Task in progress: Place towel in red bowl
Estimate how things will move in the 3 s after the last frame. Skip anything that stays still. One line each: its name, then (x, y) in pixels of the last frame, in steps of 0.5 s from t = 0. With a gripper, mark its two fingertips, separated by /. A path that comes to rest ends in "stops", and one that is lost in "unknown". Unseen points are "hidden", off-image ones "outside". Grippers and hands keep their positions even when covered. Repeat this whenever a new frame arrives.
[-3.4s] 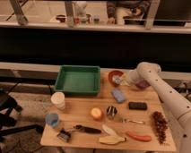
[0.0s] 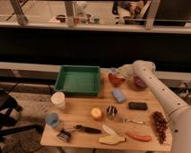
blue and white towel: (114, 72) (115, 77) stops
robot's right gripper: (117, 79)/(116, 64) (116, 79)/(114, 63) (116, 78)/(115, 62) (115, 76)/(114, 60) (116, 75)/(115, 58) (118, 74)/(118, 56) (119, 74)/(118, 56)

